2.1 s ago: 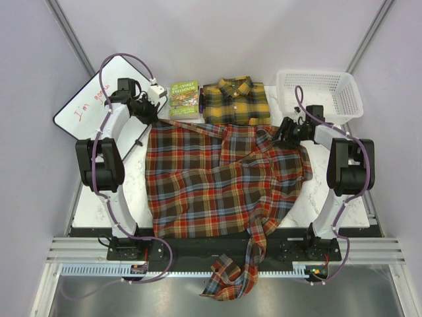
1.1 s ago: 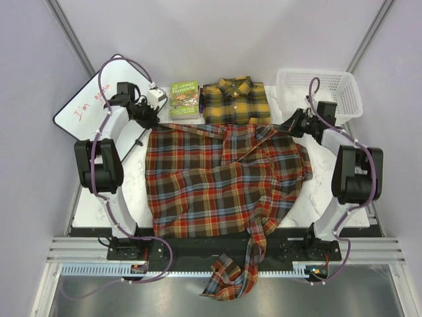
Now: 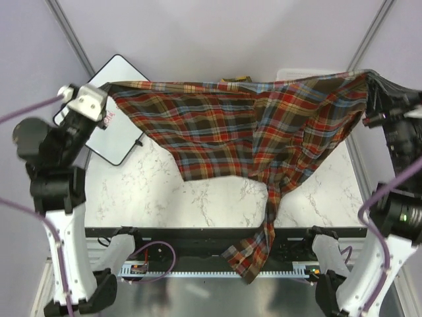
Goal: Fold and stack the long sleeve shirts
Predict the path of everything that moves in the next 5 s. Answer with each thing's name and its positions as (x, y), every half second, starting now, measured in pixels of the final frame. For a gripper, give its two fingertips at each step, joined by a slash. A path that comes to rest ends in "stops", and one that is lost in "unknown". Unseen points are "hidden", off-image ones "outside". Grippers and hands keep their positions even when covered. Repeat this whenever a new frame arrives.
red and brown plaid shirt: (252, 135) (277, 190) (234, 192) (231, 192) (228, 193) (228, 194) (227, 192) (226, 189) stops
robot's left gripper: (109, 83)/(109, 83) (49, 110)/(49, 110) (114, 96)/(114, 96) (159, 131)/(159, 131) (156, 108)/(161, 111) (165, 152)/(172, 162) (162, 174)/(167, 179) (164, 167)/(171, 176) (164, 167)/(176, 180) stops
robot's right gripper: (373, 72)/(373, 72) outside (350, 93)/(350, 93) (291, 131)/(291, 131) (286, 115)/(298, 111) (294, 153)/(308, 142) (302, 188)/(309, 181) (290, 172)/(297, 161) (256, 217)/(255, 197) (249, 220)/(245, 199) (254, 225)/(249, 205)

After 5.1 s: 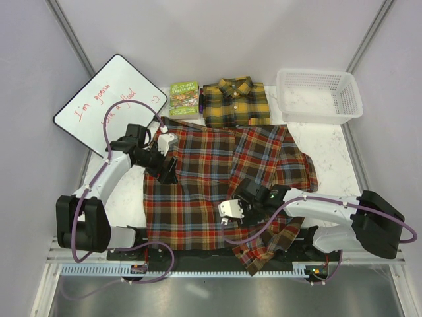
red and brown plaid shirt: (226, 189) (226, 187) (227, 185) (228, 183) (228, 181) (228, 180) (228, 180) (228, 180) (228, 181) (229, 182) (229, 186)
robot's left gripper: (165, 170)/(177, 181) (163, 167)/(175, 178) (160, 113)/(172, 125) (171, 113)/(175, 125) (173, 119)/(175, 128) (177, 117)/(178, 126) (179, 117)/(179, 126) (178, 121)/(178, 122) (177, 118)/(177, 118) (171, 125)/(171, 125) (170, 141)/(170, 141)
robot's right gripper: (252, 219)/(248, 204) (247, 197)/(247, 197) (258, 121)/(258, 121) (270, 84)/(270, 84) (274, 67)/(274, 67) (275, 62)/(275, 62) (276, 57)/(276, 57) (276, 56)/(276, 56) (280, 53)/(280, 53) (295, 60)/(295, 60) (300, 86)/(300, 86)

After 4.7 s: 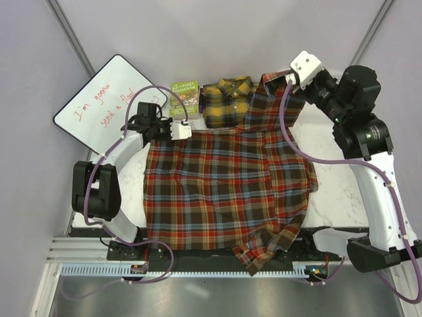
red and brown plaid shirt: (229, 182) (229, 188) (229, 194) (228, 197) stops
robot's left gripper: (171, 131)/(171, 131) (168, 149)/(168, 149) (172, 163)/(173, 165) (174, 167)/(175, 175) (187, 153)/(194, 175) (188, 163)/(200, 184) (208, 166)/(219, 185) (219, 173)/(219, 173) (232, 196)/(232, 196) (225, 205)/(225, 205) (222, 208)/(222, 208)
robot's right gripper: (298, 72)/(298, 72) (301, 93)/(301, 93) (305, 113)/(305, 113) (288, 149)/(288, 149) (248, 168)/(248, 168) (228, 167)/(228, 167) (222, 168)/(222, 168) (223, 169)/(228, 157) (274, 140)/(286, 139) (280, 143)/(292, 146) (280, 147)/(289, 148)

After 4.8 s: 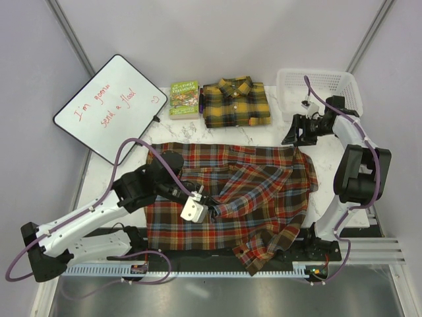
red and brown plaid shirt: (227, 198) (227, 198) (227, 198) (227, 198) (227, 198) (227, 198) (227, 198) (227, 198) (227, 198) (226, 194) (227, 182)
robot's left gripper: (223, 207)/(223, 207) (225, 198)/(225, 198) (205, 157)/(205, 157) (183, 157)/(186, 157) (164, 158)/(172, 158) (167, 164)/(177, 164) (173, 166)/(173, 166) (171, 163)/(171, 163) (163, 169)/(170, 170) (164, 164)/(170, 165) (164, 151)/(171, 151)
robot's right gripper: (282, 143)/(293, 145) (282, 152)/(289, 151) (276, 150)/(286, 147) (271, 155)/(279, 150) (271, 160)/(279, 154) (264, 166)/(272, 159) (267, 170)/(269, 169) (270, 169)/(270, 169) (272, 166)/(277, 162) (274, 160)/(280, 156) (272, 136)/(279, 131)

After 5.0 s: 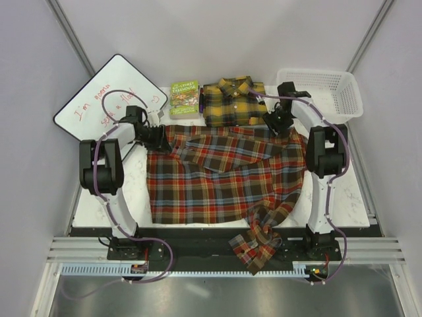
robot's left gripper: (164, 150)/(171, 150) (202, 189)/(200, 213) (242, 246)/(230, 260) (247, 254)/(242, 259) (248, 256)/(248, 256) (257, 206)/(257, 206) (210, 167)/(210, 167) (209, 167)/(209, 167) (208, 164)/(208, 164) (201, 163)/(212, 158) (187, 152)/(196, 180)
robot's right gripper: (272, 137)/(280, 132) (271, 175)/(276, 165) (273, 192)/(277, 186) (274, 195)/(278, 189) (272, 187)/(278, 180) (271, 173)/(278, 165) (277, 164)/(286, 155) (241, 176)/(250, 157) (213, 186)/(223, 168) (224, 181)/(224, 181) (243, 190)/(243, 190)

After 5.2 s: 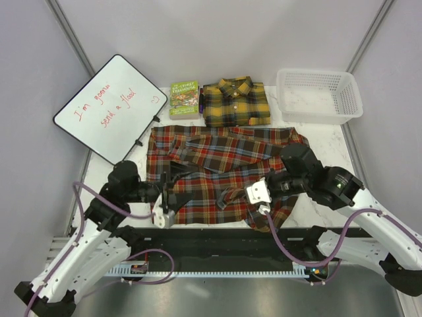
robot's left gripper: (198, 168)/(196, 192) (220, 210)/(211, 219) (224, 223)/(210, 229) (222, 225)/(210, 230) (225, 234)/(215, 236) (221, 238)/(221, 238) (224, 239)/(224, 239) (253, 182)/(253, 182) (243, 146)/(243, 146) (240, 143)/(240, 143) (240, 142)/(240, 142)
robot's right gripper: (245, 191)/(245, 191) (236, 206)/(236, 206) (234, 217)/(234, 217) (230, 220)/(230, 220) (227, 220)/(227, 220) (222, 215)/(221, 214) (230, 214)/(218, 194) (260, 153)/(264, 137) (273, 152)/(281, 134) (247, 161)/(250, 141) (243, 148)/(243, 147)

